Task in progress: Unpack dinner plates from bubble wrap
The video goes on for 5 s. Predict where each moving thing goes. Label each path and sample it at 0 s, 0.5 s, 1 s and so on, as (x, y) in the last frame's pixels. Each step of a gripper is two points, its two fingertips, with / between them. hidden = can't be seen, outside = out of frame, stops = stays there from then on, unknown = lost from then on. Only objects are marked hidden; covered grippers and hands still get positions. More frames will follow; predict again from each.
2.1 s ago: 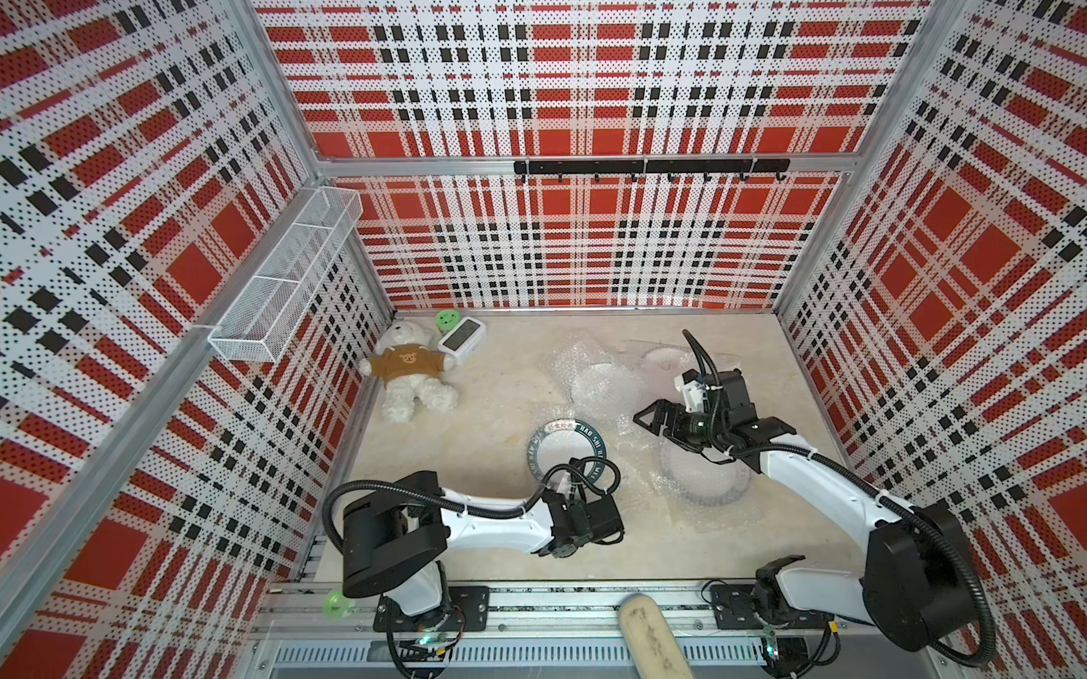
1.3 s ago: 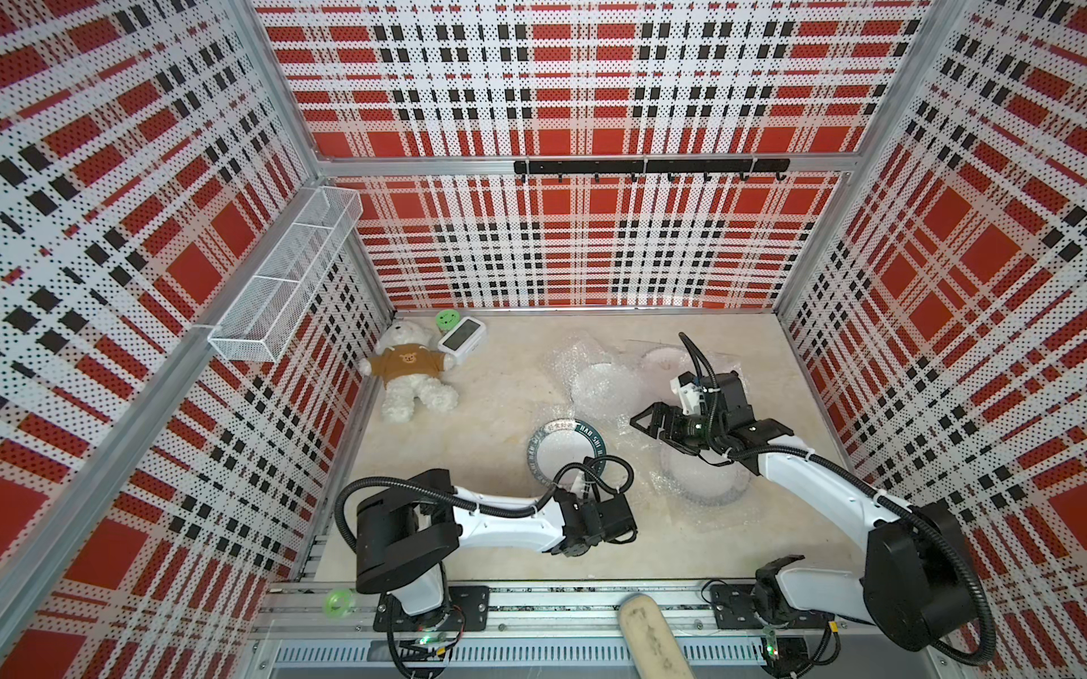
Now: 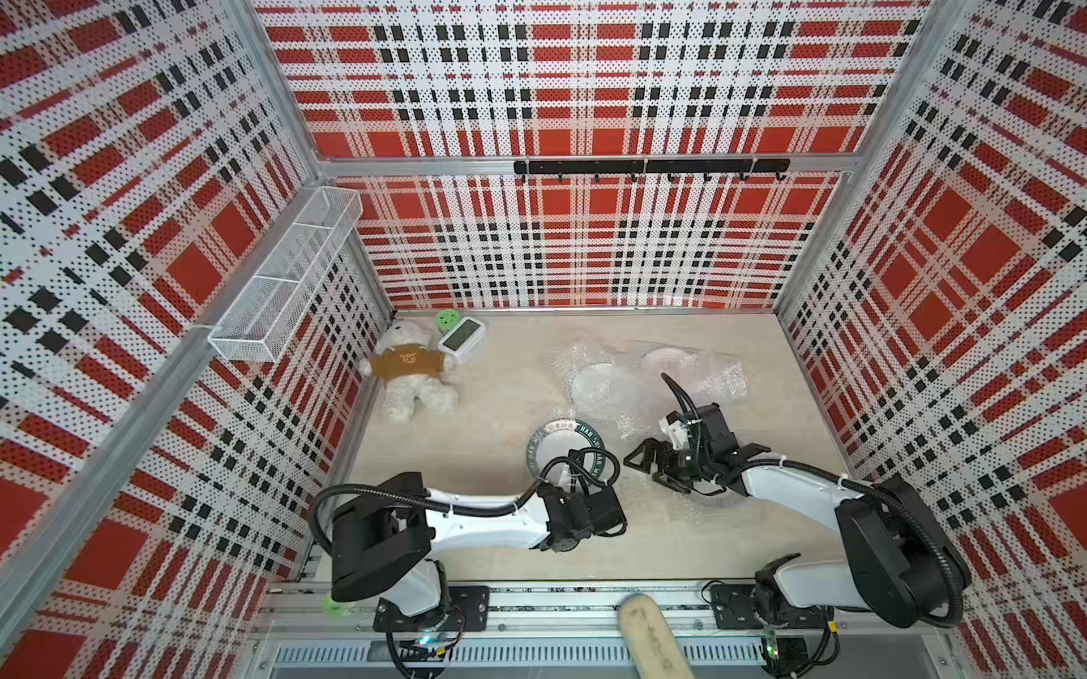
robot's left gripper: (561, 502)/(573, 504) (560, 499)/(576, 503) (560, 499)/(573, 501) (564, 499)/(565, 500) (555, 487)/(556, 488) (493, 496)/(495, 496) (474, 496)/(492, 486) (468, 462)/(499, 449) (513, 476)/(537, 463) (527, 474)/(545, 464) (530, 472)/(540, 466)
robot's right gripper: (625, 462)/(651, 478) (635, 455)/(661, 471) (621, 470)/(649, 487) (617, 477)/(645, 495) (612, 473)/(638, 489) (612, 473)/(638, 489) (612, 472)/(639, 488) (618, 468)/(648, 483) (613, 443)/(640, 453) stops

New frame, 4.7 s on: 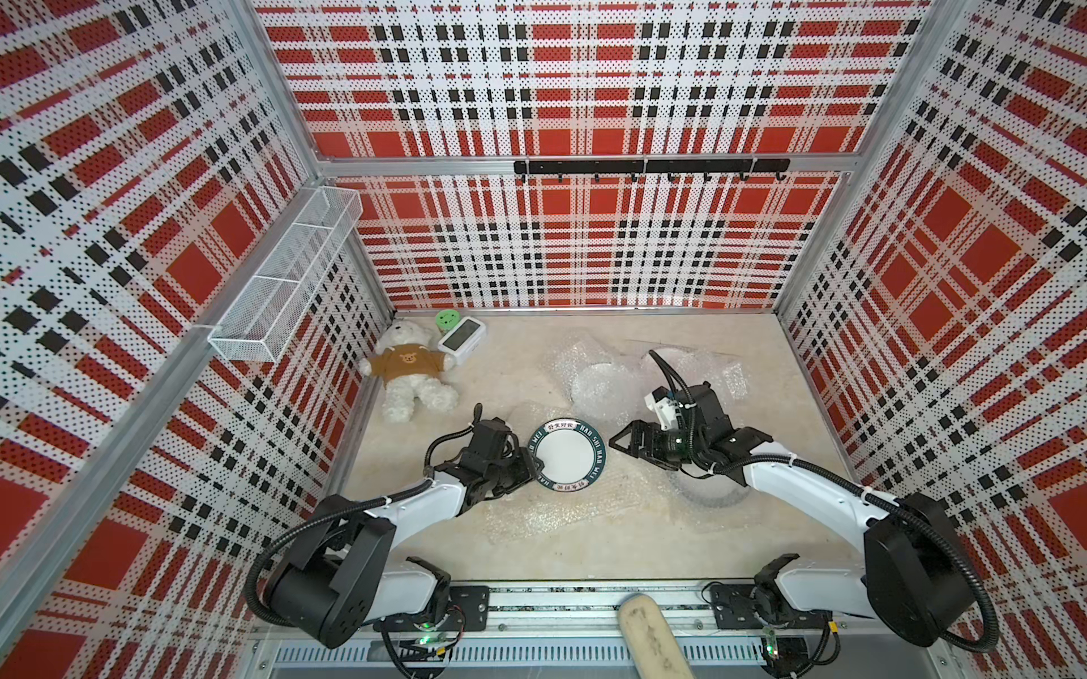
white plate with dark green lettered rim: (566, 455) (566, 455) (566, 453) (560, 451) (524, 445) (488, 440) (457, 438) (450, 445) (443, 452) stops
robot's left gripper: (529, 472)/(543, 464) (531, 470)/(538, 465) (532, 462)/(535, 460) (532, 464)/(538, 460) (539, 450)/(541, 448) (490, 436)/(491, 434) (428, 461)/(429, 458) (429, 475)/(430, 472) (416, 476)/(417, 473) (413, 482)/(417, 470) (410, 492)/(416, 467)
robot's right gripper: (610, 444)/(637, 455) (606, 442)/(632, 454) (602, 441)/(627, 453) (602, 442)/(626, 454) (602, 442)/(626, 454) (599, 436)/(624, 447) (599, 438)/(624, 448) (591, 451)/(614, 459) (574, 456)/(595, 466) stops

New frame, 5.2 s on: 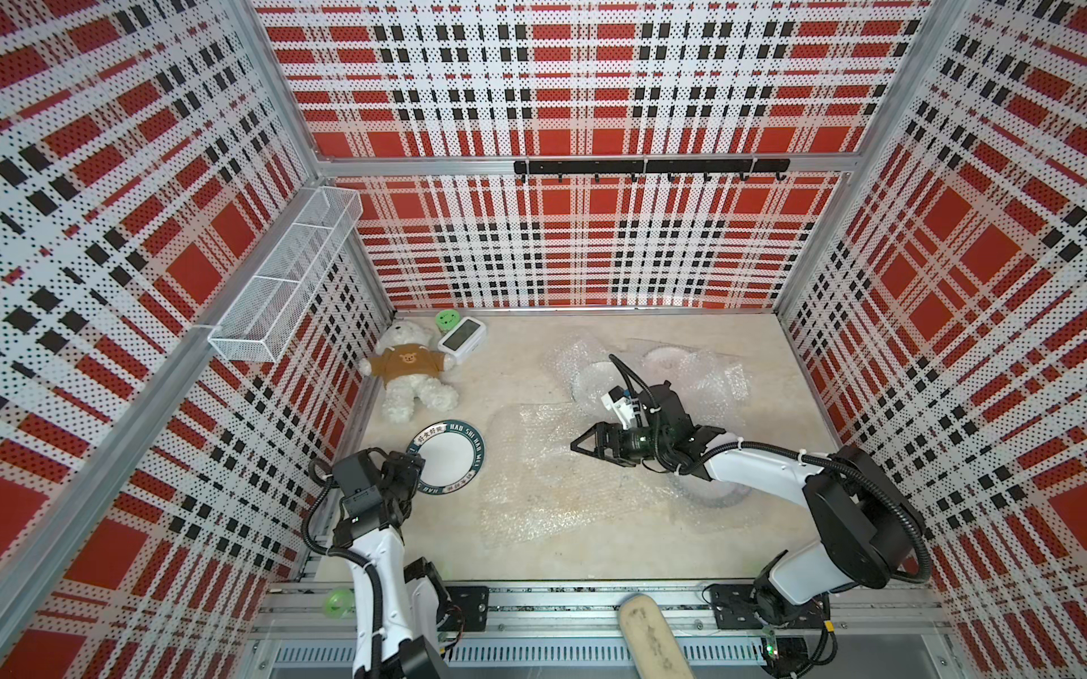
robot's left gripper: (408, 489)/(418, 456) (467, 490)/(488, 466) (474, 520)/(508, 494) (486, 501)/(512, 480) (519, 483)/(527, 477) (536, 456)/(537, 455) (520, 421)/(521, 421) (480, 476)/(512, 454) (474, 495)/(511, 472) (479, 485)/(510, 463) (499, 476)/(511, 467)
robot's right gripper: (573, 447)/(594, 454) (577, 404)/(598, 411) (596, 414)/(619, 421) (607, 427)/(631, 434) (609, 429)/(634, 436) (611, 432)/(638, 438) (630, 415)/(654, 426) (630, 418)/(655, 430) (616, 435)/(640, 446) stops

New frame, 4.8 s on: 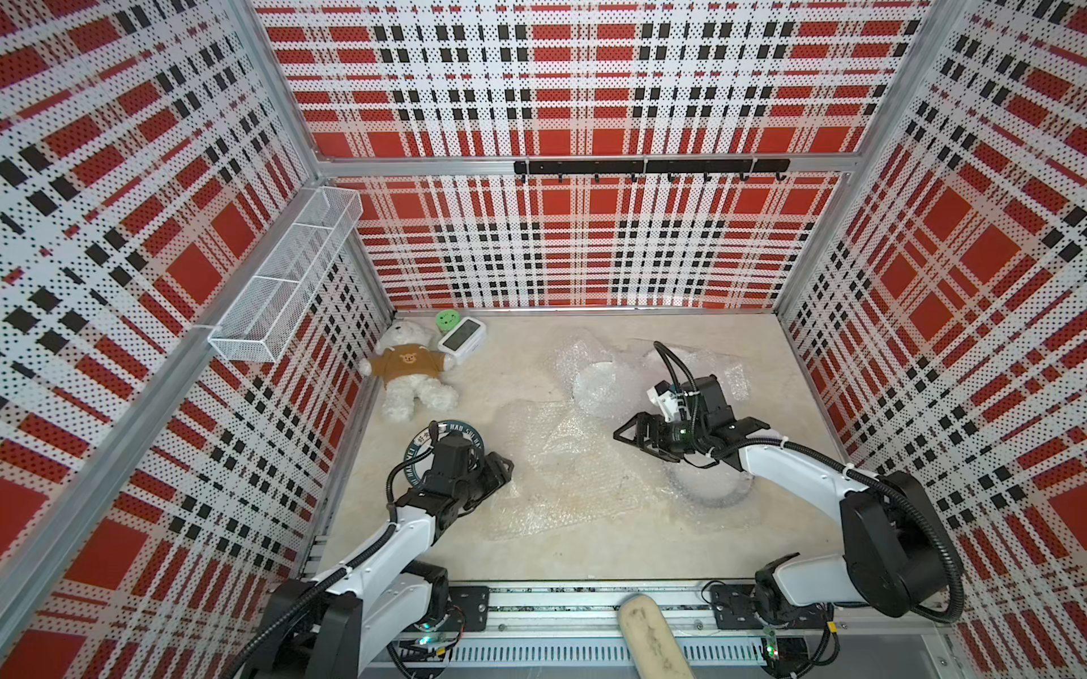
clear bubble wrap sheet: (576, 465) (576, 465) (576, 465) (564, 457) (549, 449) (525, 445) (535, 446) (557, 446) (572, 449) stops
robot's left gripper: (492, 480)/(512, 464) (491, 483)/(507, 469) (488, 477)/(503, 465) (494, 470)/(495, 469) (460, 441)/(460, 440) (439, 421)/(439, 420) (452, 402)/(453, 401) (504, 408)/(505, 408) (601, 430)/(602, 430) (631, 441)/(650, 441) (598, 420)/(633, 427)
robot's right gripper: (614, 436)/(639, 448) (614, 436)/(639, 448) (609, 439)/(634, 449) (589, 440)/(614, 450) (617, 413)/(644, 423) (591, 450)/(619, 457) (539, 456)/(565, 464) (575, 395)/(600, 406) (640, 382)/(668, 396) (653, 397)/(682, 412) (670, 400)/(701, 417)

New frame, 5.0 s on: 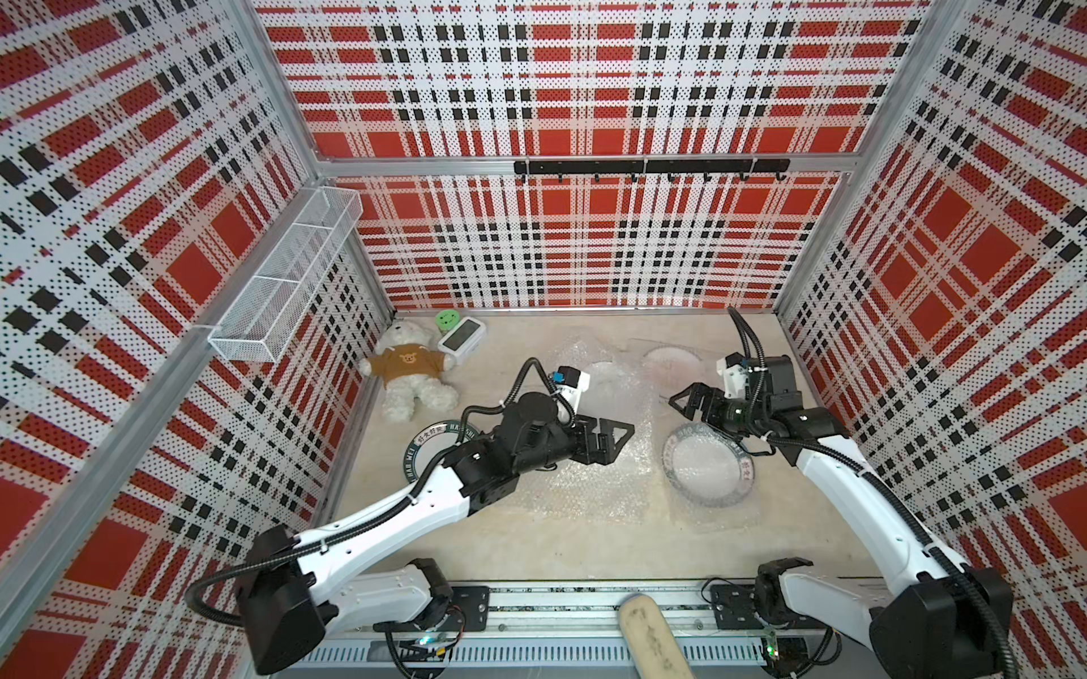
white plate with grey-green patterned rim: (708, 463) (708, 463) (708, 463) (705, 463) (700, 464) (697, 461) (695, 453) (712, 438) (700, 417) (625, 432) (602, 444)
clear bubble wrap pouch: (708, 470) (708, 470) (708, 470) (705, 470) (700, 470) (697, 466) (695, 458) (710, 442) (698, 420) (624, 435) (602, 447)
robot's left gripper: (598, 420)/(633, 427) (558, 431)/(587, 434) (559, 425)/(583, 427) (554, 423)/(575, 419) (552, 420)/(573, 415) (553, 420)/(573, 414) (557, 427)/(576, 419) (556, 428)/(577, 420) (545, 426)/(569, 419) (528, 423)/(551, 413) (537, 445)/(559, 438)
robot's right gripper: (670, 400)/(701, 417) (739, 444)/(768, 478) (744, 434)/(768, 469) (729, 429)/(749, 461) (718, 453)/(736, 483) (724, 471)/(731, 483) (728, 475)/(730, 477) (747, 460)/(748, 462) (756, 414)/(757, 415) (663, 427)/(664, 428) (635, 439)/(636, 440)

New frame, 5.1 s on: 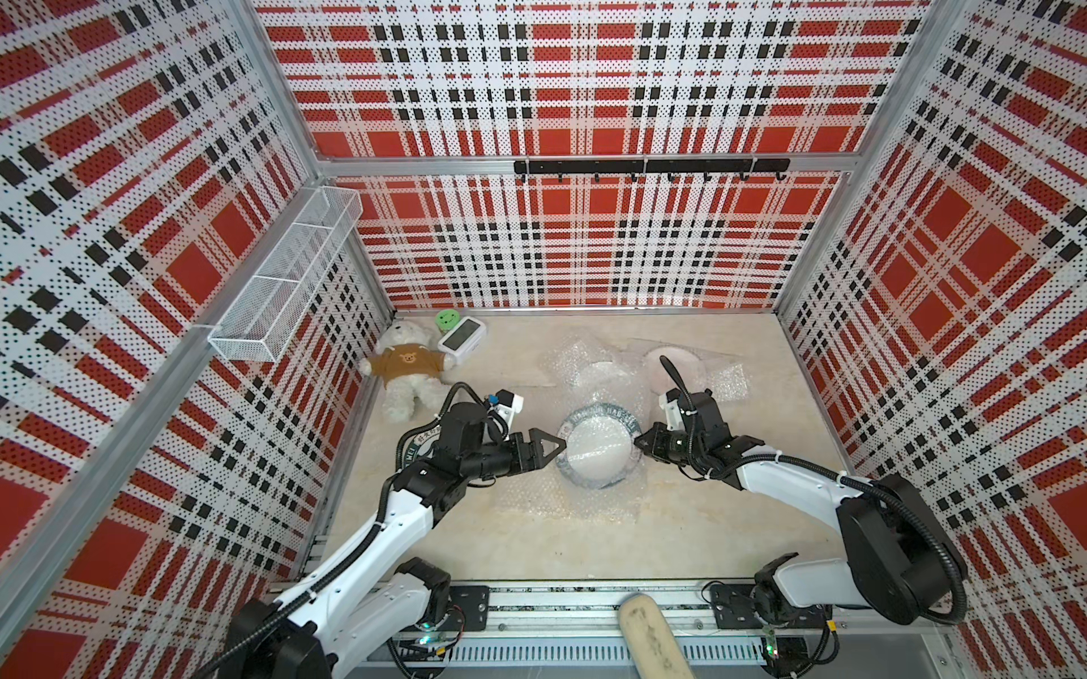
white plate with grey-green patterned rim: (600, 445) (600, 450) (594, 439) (590, 430) (595, 434) (602, 434) (608, 434) (615, 433) (633, 406) (599, 347) (653, 418)
clear bubble wrap pouch: (600, 448) (600, 452) (594, 440) (590, 432) (595, 434) (601, 434) (607, 434) (614, 433) (630, 406) (593, 347) (564, 347)
robot's left gripper: (542, 451)/(565, 444) (542, 454)/(565, 445) (528, 448)/(552, 436) (544, 448)/(560, 440) (559, 437)/(561, 436) (564, 434)/(566, 433) (566, 434)/(568, 432) (564, 436)/(574, 430) (542, 423)/(563, 410) (531, 399)/(551, 377) (548, 375)/(556, 349)
robot's right gripper: (634, 442)/(635, 442) (635, 447)/(636, 447) (632, 432)/(634, 433) (629, 426)/(630, 426) (632, 431)/(634, 431) (627, 416)/(637, 420) (629, 416)/(632, 418) (639, 422)/(640, 422) (667, 394)/(669, 394) (635, 331)/(638, 329) (612, 346)/(614, 344)

